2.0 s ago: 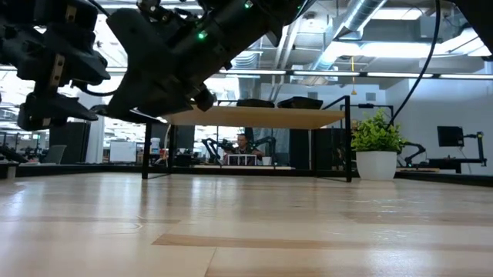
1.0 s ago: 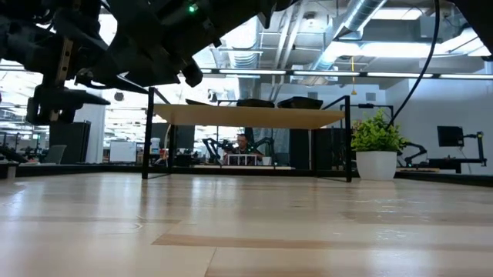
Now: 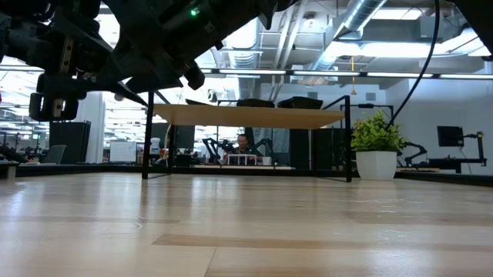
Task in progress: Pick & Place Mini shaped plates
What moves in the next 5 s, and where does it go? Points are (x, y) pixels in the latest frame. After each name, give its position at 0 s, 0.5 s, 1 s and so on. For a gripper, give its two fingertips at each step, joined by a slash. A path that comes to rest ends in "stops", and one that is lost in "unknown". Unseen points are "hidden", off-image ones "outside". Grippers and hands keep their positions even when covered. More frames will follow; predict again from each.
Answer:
black fish-shaped plate: (114, 87) (113, 93) (112, 94) (112, 93) (113, 92) (120, 85) (122, 92) (132, 63) (143, 34) (140, 6) hidden
robot's left gripper: (111, 90)/(117, 60) (113, 83)/(117, 63) (113, 81)/(116, 67) (113, 79)/(115, 70) (113, 78)/(114, 71) (114, 73)/(115, 69) (114, 73)/(115, 70) (116, 67)/(116, 64) (124, 25)/(123, 22) outside outside
robot's right gripper: (102, 82)/(123, 91) (102, 82)/(123, 92) (102, 82)/(123, 91) (102, 82)/(123, 91) (102, 83)/(124, 92) (109, 77)/(129, 86) (123, 61)/(141, 72) (144, 27)/(160, 42) outside outside outside

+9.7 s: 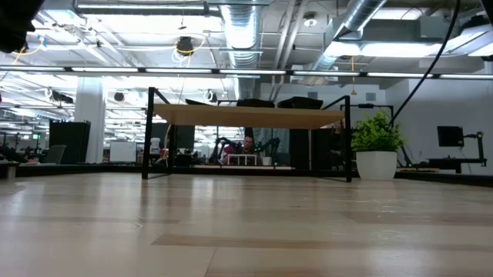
black fish-shaped plate: hidden hidden hidden (220, 6) (223, 9) (213, 82) (204, 83) (190, 78) (175, 67) (170, 64) (167, 65)
robot's left gripper: outside outside outside outside outside (162, 45)/(146, 34) (168, 39)/(146, 34) (169, 29)/(146, 22) (164, 31)/(139, 25) (159, 35)/(141, 30) (154, 32)/(148, 30)
robot's right gripper: outside outside outside outside outside (207, 67)/(207, 67) (195, 71)/(195, 71) (184, 65)/(184, 65) (171, 54)/(171, 54) (167, 49)/(167, 49) (166, 48)/(166, 48)

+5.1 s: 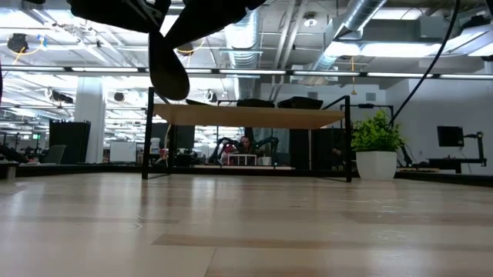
black fish-shaped plate: (166, 65) (165, 67) (166, 68) (171, 67) (149, 101) (101, 180) (104, 187) stops
robot's left gripper: (154, 31)/(149, 30) (154, 29)/(151, 28) (154, 29)/(151, 28) (156, 25)/(154, 24) (153, 29)/(151, 28) (150, 28)/(148, 27) (119, 71)/(116, 69) (43, 136)/(12, 123) (116, 160)/(89, 153) (108, 192)/(80, 192) (107, 200)/(82, 204)
robot's right gripper: (166, 48)/(166, 48) (166, 48)/(166, 48) (166, 48)/(166, 48) (171, 41)/(171, 41) (182, 24)/(182, 24) (192, 36)/(192, 36) (197, 42)/(197, 42) (217, 84)/(215, 87) (254, 142)/(247, 141) (278, 107)/(271, 108) (289, 84)/(282, 87)

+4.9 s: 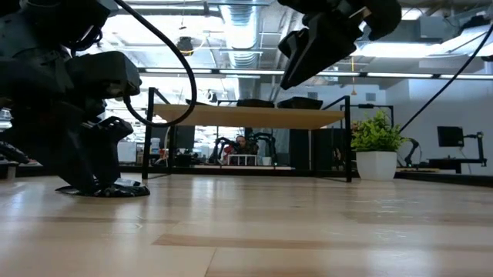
black fish-shaped plate: (104, 188) (107, 187) (124, 134) (118, 85) (106, 38) (95, 7) (90, 2) (90, 0) (90, 0) (91, 0) (96, 0)
robot's left gripper: (107, 200)/(81, 204) (112, 193)/(91, 195) (128, 150)/(110, 143) (151, 61)/(137, 34) outside outside outside outside outside outside outside
robot's right gripper: (288, 86)/(281, 88) (290, 84)/(282, 87) (287, 81)/(280, 84) outside/(264, 6) outside outside outside outside outside outside outside

